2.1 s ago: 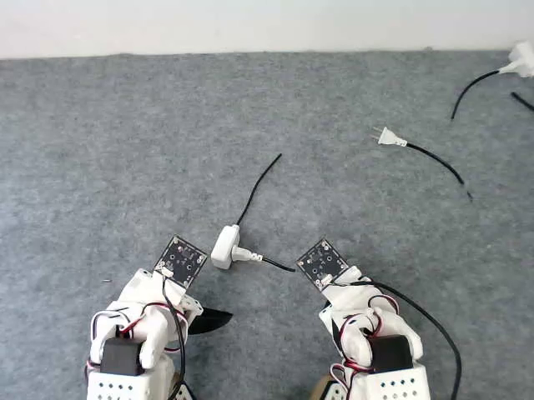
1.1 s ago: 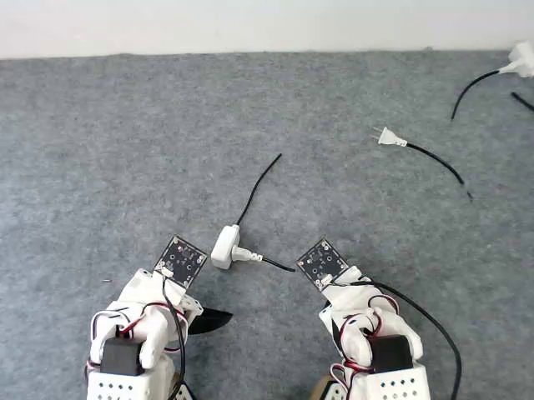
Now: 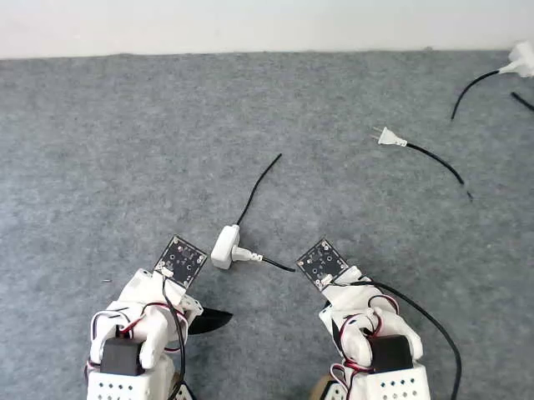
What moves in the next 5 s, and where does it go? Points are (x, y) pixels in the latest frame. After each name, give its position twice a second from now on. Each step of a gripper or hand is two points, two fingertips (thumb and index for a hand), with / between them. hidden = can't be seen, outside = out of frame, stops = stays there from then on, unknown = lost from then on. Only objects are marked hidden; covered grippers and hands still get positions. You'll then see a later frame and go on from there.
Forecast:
white socket with plug inserted and black cords: (237, 242) (237, 242) (256, 239) (280, 236) (305, 233) (416, 173) (531, 100) (512, 122) stops
white plug with black cord: (414, 149) (414, 149) (414, 149) (414, 149) (414, 149) (414, 149) (414, 149) (419, 156) (438, 185) hidden hidden
hand on the right: outside outside outside outside (415, 238)/(416, 224) outside outside (460, 195)/(464, 179) (472, 198)/(490, 193) outside outside

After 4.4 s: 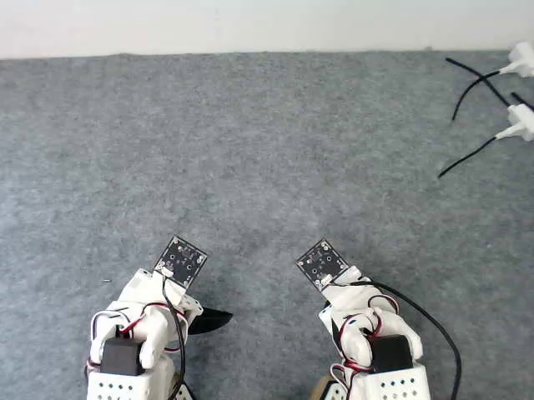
white plug with black cord: hidden hidden hidden hidden (360, 168) hidden hidden hidden (331, 207) (328, 211) (326, 211)
white socket with black cord: (530, 107) (530, 108) (530, 110) (459, 117) (371, 127) (323, 146) (274, 165) (234, 187) (229, 220) (229, 238) (229, 238)
hand on the right: outside outside outside outside (387, 173)/(380, 150) (348, 179)/(335, 150) (310, 185)/(290, 150) (276, 197)/(255, 161) (290, 221)/(282, 200) (380, 280)/(372, 257) (461, 360)/(451, 327)

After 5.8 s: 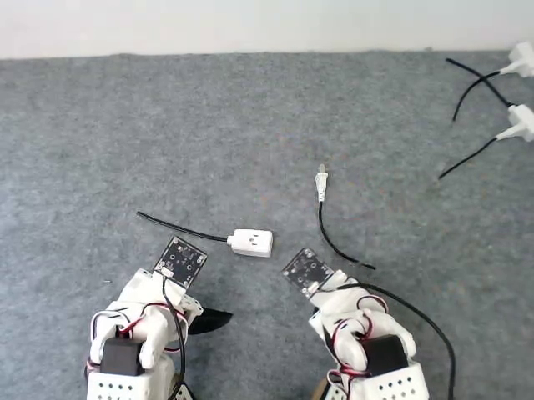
left gripper: (167, 272)/(233, 314) (158, 244)/(222, 292) (164, 223)/(230, 279) (155, 211)/(231, 261) (139, 180)/(221, 212) (182, 173)/(264, 199) (185, 178)/(262, 203) (176, 178)/(252, 202) stops
right gripper: (326, 291)/(336, 283) (338, 274)/(353, 265) (341, 247)/(357, 237) (322, 222)/(337, 212) (308, 208)/(325, 198) (315, 204)/(333, 194) (319, 189)/(337, 181) (307, 183)/(326, 174) (312, 183)/(331, 175) (316, 186)/(334, 178) (314, 190)/(331, 183)

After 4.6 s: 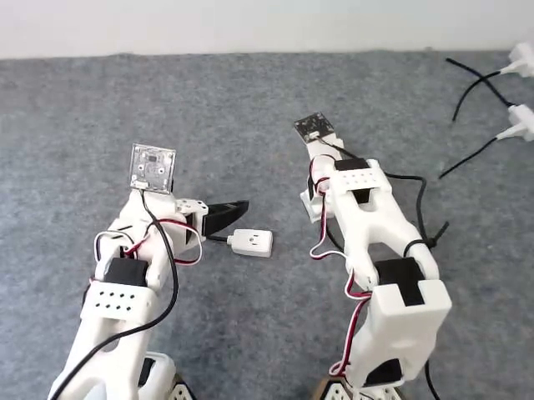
white plug with black cord: (326, 211) (326, 211) (326, 211) (327, 196) (330, 190) (344, 218) (354, 214) (341, 212) (330, 211) stops
right gripper: (315, 186)/(334, 178) (314, 191)/(330, 184) (317, 190)/(326, 187) (317, 176)/(326, 172) (318, 174)/(326, 169) (324, 209)/(331, 202) (339, 211)/(346, 203) (328, 202)/(336, 196) (319, 198)/(328, 192) stops

